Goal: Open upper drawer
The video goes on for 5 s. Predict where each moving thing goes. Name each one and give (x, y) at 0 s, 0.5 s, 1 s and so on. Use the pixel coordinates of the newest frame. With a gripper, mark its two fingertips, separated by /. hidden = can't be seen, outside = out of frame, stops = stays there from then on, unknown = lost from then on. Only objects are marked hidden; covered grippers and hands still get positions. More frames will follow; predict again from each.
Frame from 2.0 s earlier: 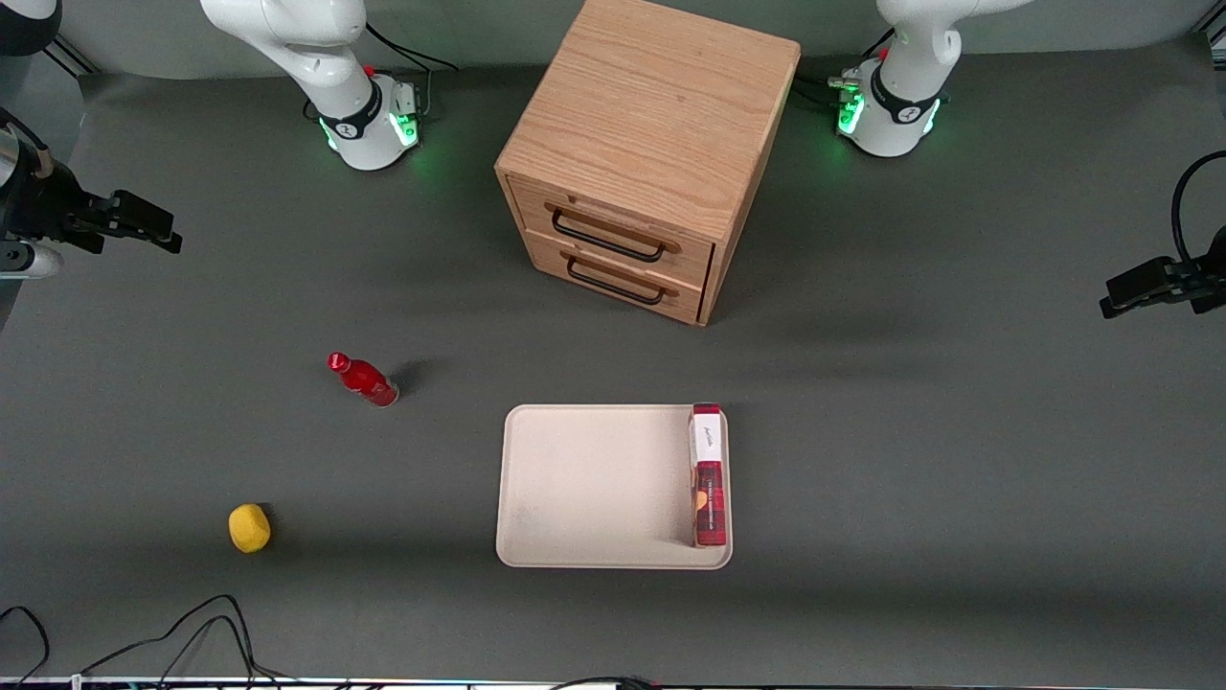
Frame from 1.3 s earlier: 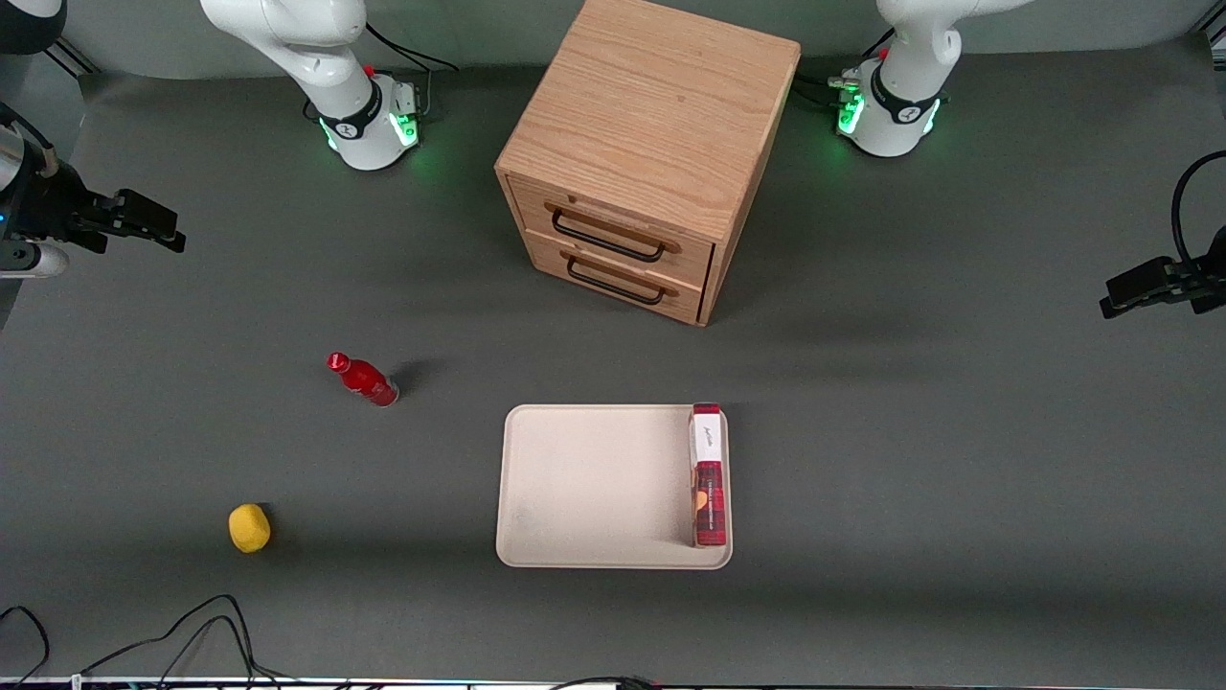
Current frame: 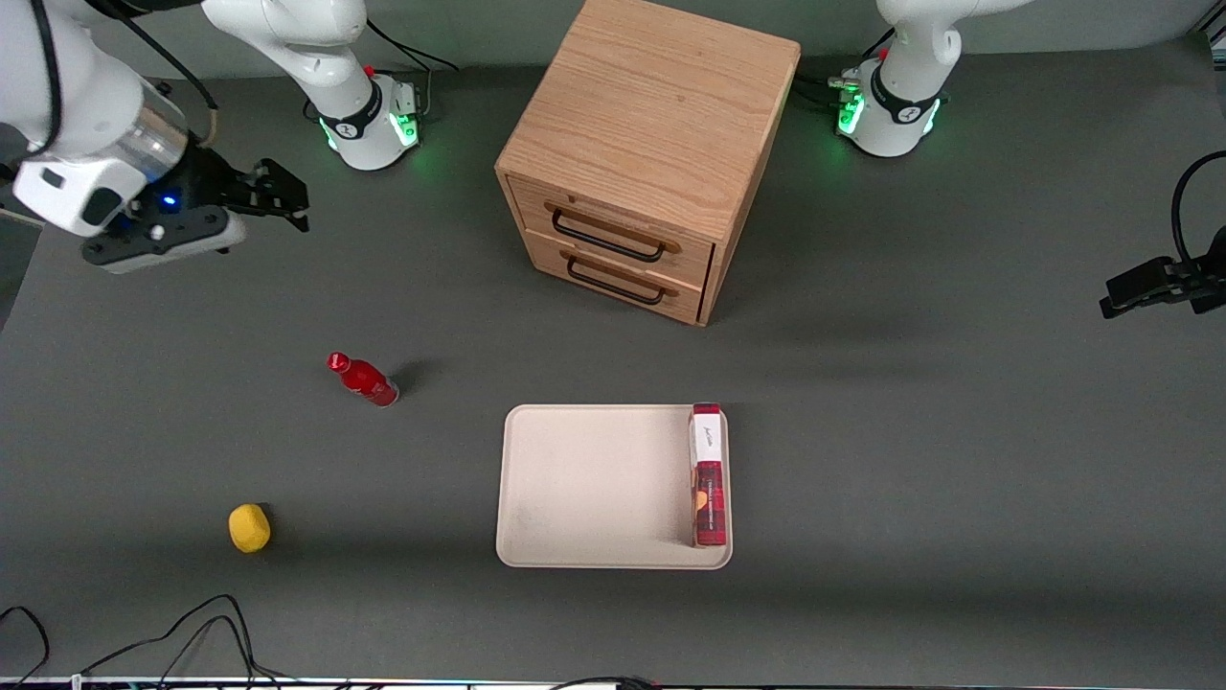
gripper: (229, 246)/(303, 226) (293, 259)/(360, 229) (320, 278)/(375, 226) (375, 302)/(418, 242) (441, 298)/(477, 237) (490, 298)/(522, 236) (539, 293)/(567, 232) (567, 294)/(592, 235) (574, 295)/(598, 237) (581, 290)/(603, 232) (584, 293)/(607, 236)

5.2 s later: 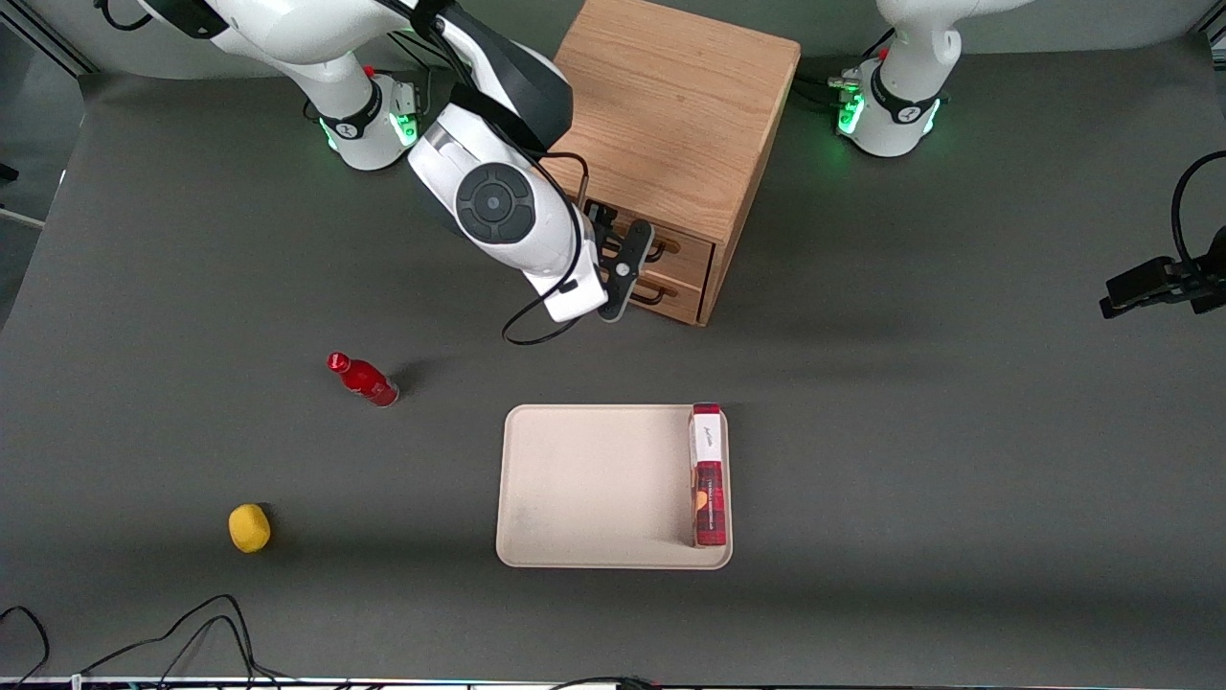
upper wooden drawer with black handle: (640, 169) (640, 169) (640, 169) (639, 170) (637, 175) (634, 180) (632, 187) (628, 195) (623, 207) (618, 218) (614, 226)
gripper: (586, 295)/(609, 238) (588, 298)/(611, 242) (592, 301)/(613, 245) (592, 302)/(612, 247) (590, 303)/(611, 248) (577, 316)/(600, 262) (575, 321)/(598, 267) (570, 334)/(595, 280) (562, 344)/(588, 290) (550, 356)/(577, 302) (545, 366)/(574, 312)

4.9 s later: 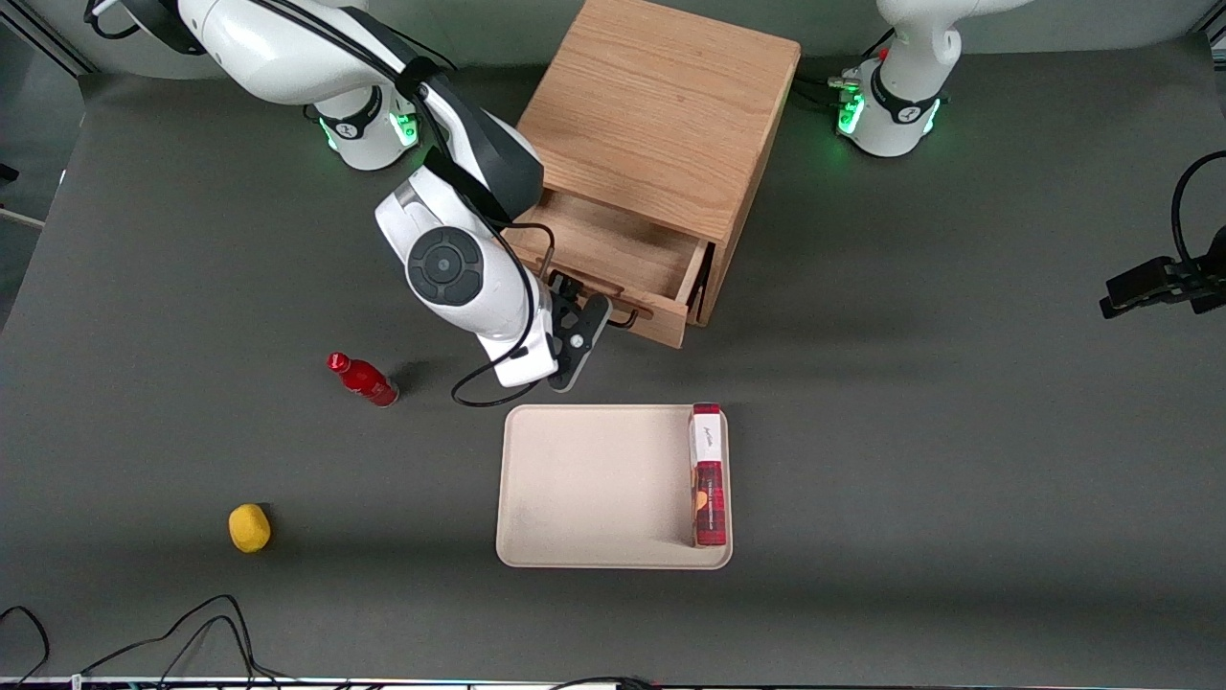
upper wooden drawer with black handle: (615, 224) (610, 234) (607, 242) (603, 251) (599, 259) (595, 269) (591, 277) (586, 290) (582, 298) stops
gripper: (546, 363)/(575, 310) (539, 375)/(569, 323) (534, 382)/(565, 329) (528, 395)/(560, 343) (520, 405)/(554, 353) (515, 414)/(550, 362) (509, 426)/(545, 374) (496, 439)/(533, 387) (490, 444)/(528, 392) (483, 452)/(523, 399) (466, 466)/(509, 412)

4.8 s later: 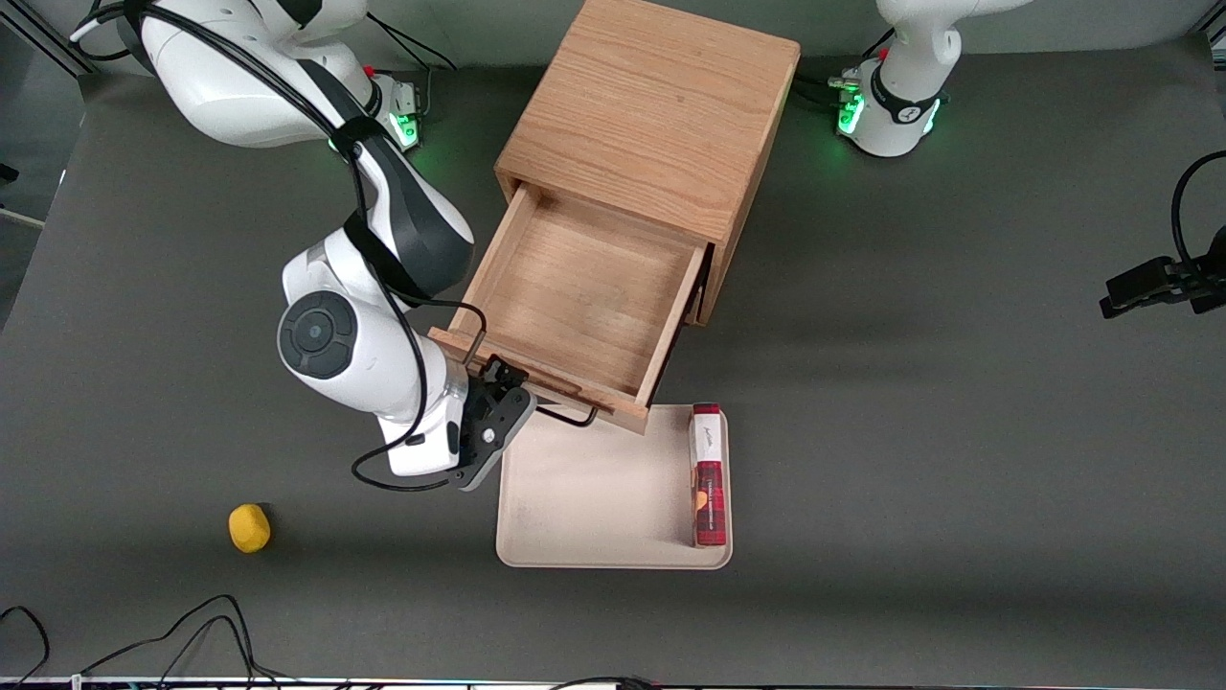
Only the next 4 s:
gripper: (481, 455)/(521, 401) (453, 474)/(499, 420) (392, 451)/(449, 405) (321, 377)/(385, 344) (263, 292)/(333, 278) (206, 248)/(273, 248) (183, 258)/(242, 266) (148, 251)/(213, 262) (145, 248)/(212, 256)

